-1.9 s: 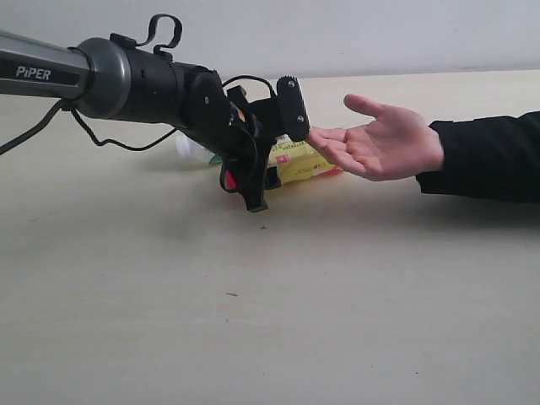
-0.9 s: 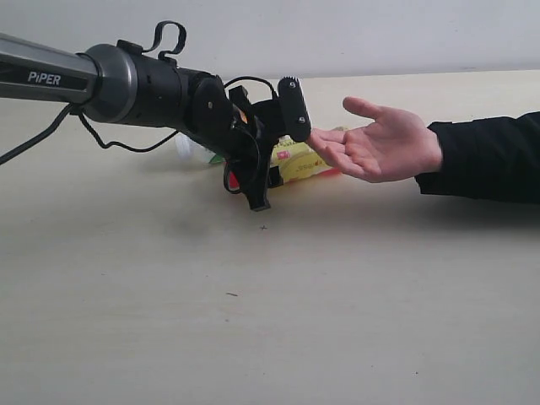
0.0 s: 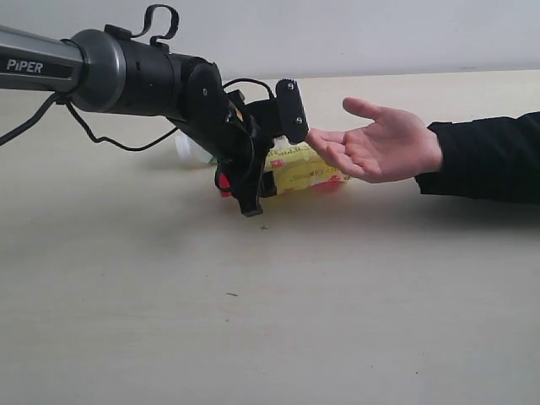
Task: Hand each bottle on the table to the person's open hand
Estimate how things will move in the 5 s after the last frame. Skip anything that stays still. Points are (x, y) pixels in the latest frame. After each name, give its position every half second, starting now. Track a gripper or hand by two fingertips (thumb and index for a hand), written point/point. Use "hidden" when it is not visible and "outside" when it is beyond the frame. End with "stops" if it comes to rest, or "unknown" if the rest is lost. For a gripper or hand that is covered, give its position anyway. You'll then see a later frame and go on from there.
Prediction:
yellow bottle with red cap: (288, 170) (284, 167) (276, 164) (247, 157) (214, 112) (204, 84) (251, 101) (311, 125) (348, 133) (360, 133) (366, 145)
person's hand: (345, 103)/(308, 132) (345, 103)/(303, 126) (354, 84)/(308, 105) (353, 86)/(308, 105) (349, 94)/(309, 114) (343, 107)/(298, 134) (344, 110)/(298, 137) (345, 113)/(300, 140) (346, 117)/(301, 144) (347, 120)/(302, 147) (348, 122)/(304, 150)
robot's left gripper: (266, 157)/(272, 196) (262, 152)/(267, 193) (251, 145)/(255, 188) (224, 141)/(229, 185) (181, 84)/(196, 133) (164, 79)/(203, 116) (205, 98)/(260, 119) (276, 150)/(341, 156) (321, 146)/(387, 139) (332, 154)/(394, 140) (334, 168)/(392, 153)

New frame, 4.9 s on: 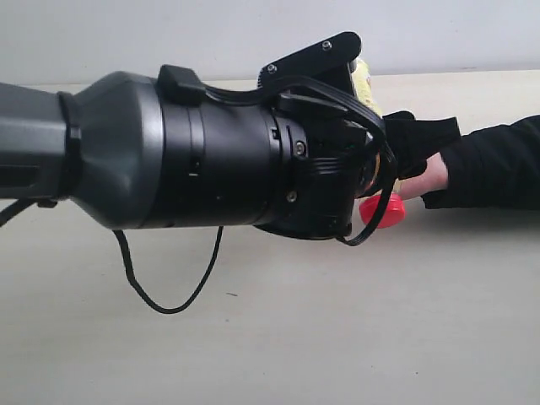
yellow bottle with red cap: (365, 142) (368, 156) (375, 161) (373, 165) (372, 166) (370, 166) (371, 165) (398, 137) (503, 32) hidden hidden
person's hand: (348, 121)/(304, 149) (349, 127)/(307, 154) (353, 130)/(314, 157) (354, 129)/(323, 157) (354, 129)/(333, 155) (353, 129)/(350, 150) (350, 128)/(362, 147) (364, 102)/(387, 116) (430, 4)/(466, 0) outside outside
robot's left gripper: (335, 164)/(395, 148) (337, 175)/(394, 160) (352, 189)/(409, 176) (346, 189)/(401, 176) (346, 188)/(402, 175) (345, 190)/(412, 175) (345, 180)/(414, 162) (361, 106)/(383, 100) (226, 65)/(227, 66) (41, 165)/(42, 165) outside

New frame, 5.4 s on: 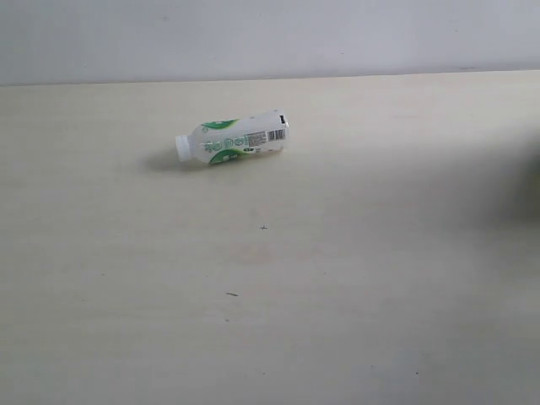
person's hand: outside outside outside outside (350, 73)/(298, 101) (342, 96)/(288, 132) (337, 105)/(287, 138) (337, 105)/(288, 136) (338, 104)/(289, 135) stops
robot's left gripper: outside (20, 287)/(20, 288) (43, 355)/(43, 356) (32, 353)/(32, 354) (27, 355)/(27, 356) outside (87, 56)/(88, 56) (208, 83)/(208, 83) (229, 116)/(229, 116) (239, 86)/(242, 127) (232, 87)/(240, 134)

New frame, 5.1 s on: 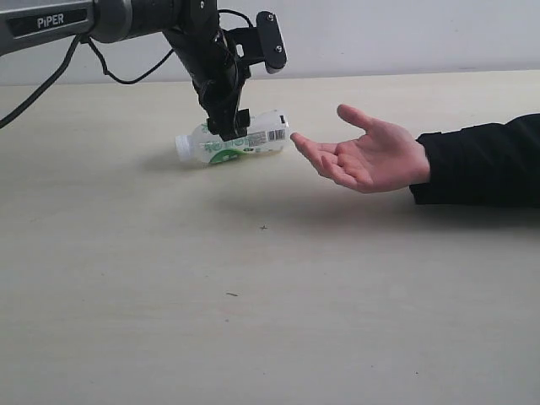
white bottle with green label: (235, 138) (235, 138) (221, 127) (205, 83) (247, 52) (346, 110) (375, 142) (374, 157) (376, 171) (381, 171) (383, 162)
person's hand: (340, 108)/(293, 135) (339, 108)/(292, 135) (339, 109)/(292, 135) (339, 109)/(292, 136) (340, 111)/(292, 141) (343, 115)/(295, 147) (346, 120)/(299, 154) (348, 125)/(305, 162) (348, 131)/(310, 173) (350, 131)/(319, 167) (348, 125)/(351, 146)
robot's left gripper: (232, 87)/(241, 135) (234, 108)/(242, 154) (228, 131)/(234, 165) (164, 66)/(195, 97) (214, 52)/(274, 65) (323, 116)/(395, 115) (360, 152)/(423, 138) (343, 166)/(398, 155) (346, 181)/(400, 169) (352, 180)/(417, 167) (345, 163)/(419, 151)

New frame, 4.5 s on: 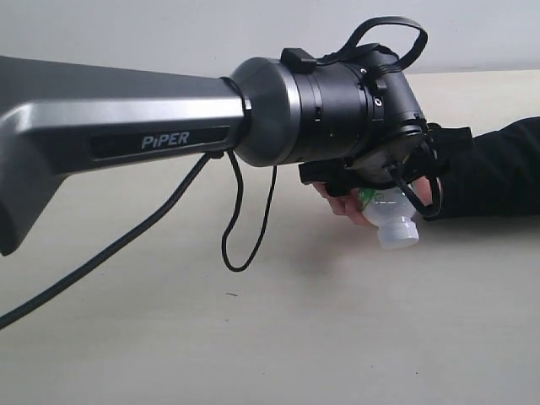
white bottle with green label: (381, 171) (383, 162) (391, 146) (403, 139) hidden hidden hidden hidden hidden hidden hidden
person's hand: (350, 131)/(319, 167) (348, 125)/(351, 146) (350, 111)/(375, 119) (358, 100)/(396, 114) outside outside outside outside outside outside outside
robot's left gripper: (352, 180)/(417, 167) (345, 163)/(419, 151) (344, 50)/(345, 50) (312, 173)/(313, 174) (137, 242)/(138, 242) outside outside outside outside stops

